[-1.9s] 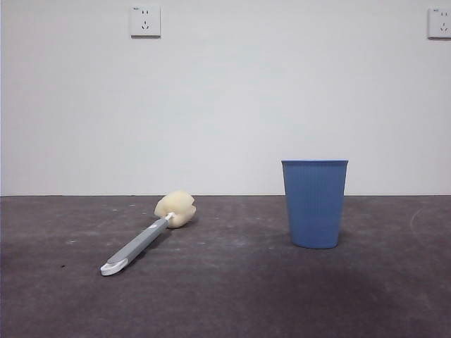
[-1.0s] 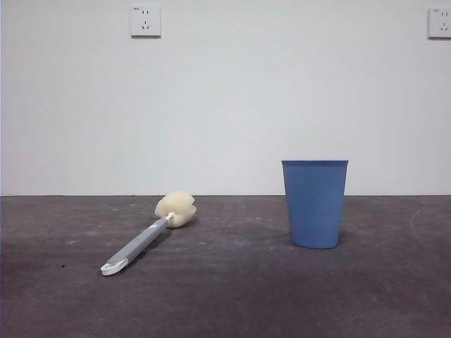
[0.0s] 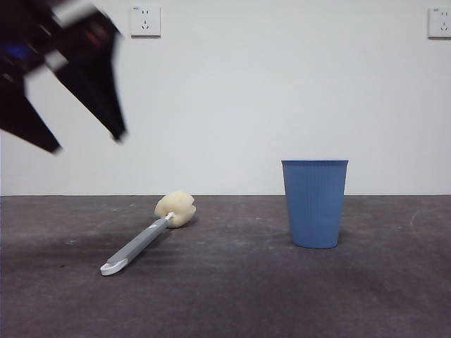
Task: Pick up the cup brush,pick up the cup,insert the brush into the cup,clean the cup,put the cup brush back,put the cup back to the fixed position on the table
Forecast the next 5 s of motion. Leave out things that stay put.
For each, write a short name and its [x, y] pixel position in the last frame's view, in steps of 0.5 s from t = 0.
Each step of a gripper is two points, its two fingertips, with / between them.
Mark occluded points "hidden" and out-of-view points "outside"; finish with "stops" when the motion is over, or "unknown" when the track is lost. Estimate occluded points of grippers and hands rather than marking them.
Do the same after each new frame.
sponge cup brush with grey handle: [151, 230] [152, 230] [154, 216] [145, 142] [132, 97] [119, 99] [117, 102] [120, 100] [129, 120] [142, 141] [171, 145]
blue ribbed plastic cup: [314, 202] [314, 202] [314, 202] [314, 202] [314, 202] [314, 202] [312, 202] [314, 190] [363, 181] [365, 149] [350, 150]
left gripper: [57, 150]/[121, 138] [100, 248]/[159, 252] [118, 241]/[135, 247] [90, 161]/[105, 165] [62, 112]/[75, 114] [40, 111]/[54, 115] [35, 113]/[49, 117] [38, 112]/[52, 115] [6, 131]/[20, 133] [0, 146]/[4, 149] [13, 153]/[27, 159]
right gripper: outside outside outside outside [326, 130]/[393, 158] [291, 186]/[358, 194] [282, 197]/[337, 203] [283, 186]/[334, 187] [339, 201]/[370, 181] [365, 185]/[386, 166] [360, 192]/[373, 168]

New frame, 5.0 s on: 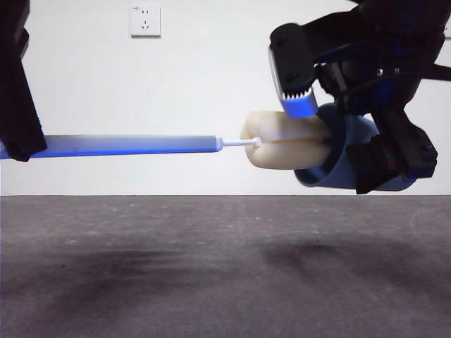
sponge cup brush with grey handle: [171, 144] [183, 161] [164, 158] [155, 158] [218, 167] [180, 170] [102, 146] [133, 177] [158, 207] [160, 225] [160, 225]
blue ribbed plastic cup: [351, 150] [338, 153] [336, 159] [334, 165] [314, 165] [314, 163] [346, 145] [349, 73] [351, 19] [337, 31] [321, 93]
left gripper: [11, 153]/[25, 158] [57, 168]/[70, 178] [25, 156]/[33, 162] [0, 149]/[8, 155] [124, 164]/[139, 175] [38, 171]/[49, 181] [13, 139]/[14, 144] [75, 183]/[85, 190] [124, 227]/[141, 233] [121, 251]/[156, 252] [110, 209]/[166, 201]
right gripper: [360, 192]/[373, 168] [348, 197]/[363, 170] [347, 201]/[359, 174] [347, 206]/[357, 177] [330, 209]/[339, 179] [329, 208]/[338, 177] [342, 180]/[365, 159] [324, 78]/[372, 75] [310, 0]/[377, 12] [297, 17]/[363, 28] [285, 86]/[344, 94]

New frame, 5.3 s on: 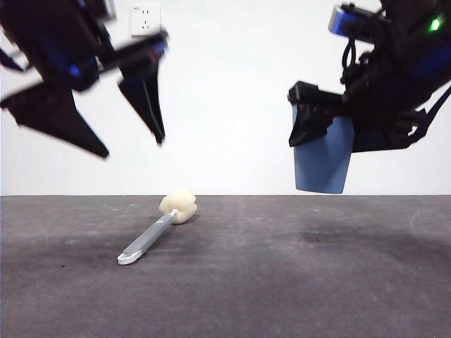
blue ribbed plastic cup: [323, 148] [315, 190] [314, 201] stops
left gripper: [106, 155]/[161, 143] [94, 109]/[148, 90] [92, 106]/[147, 87] [89, 110]/[143, 91] [89, 117]/[137, 99] [104, 119]/[129, 106] [105, 80]/[113, 79] [87, 0]/[96, 4] outside outside outside
right gripper: [290, 144]/[342, 149] [285, 186]/[335, 188] [280, 199]/[338, 199] [289, 183]/[352, 186] [318, 128]/[378, 150] [361, 63]/[397, 100] [384, 77]/[390, 83] stops

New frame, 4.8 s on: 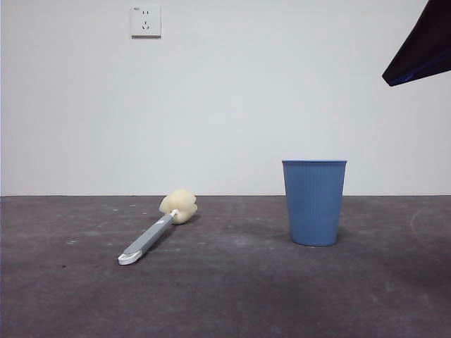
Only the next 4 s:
right gripper: [384, 77]/[390, 83] [384, 77]/[390, 83] [384, 78]/[390, 84] [415, 47]/[421, 53] [438, 23]/[443, 30] outside outside outside outside

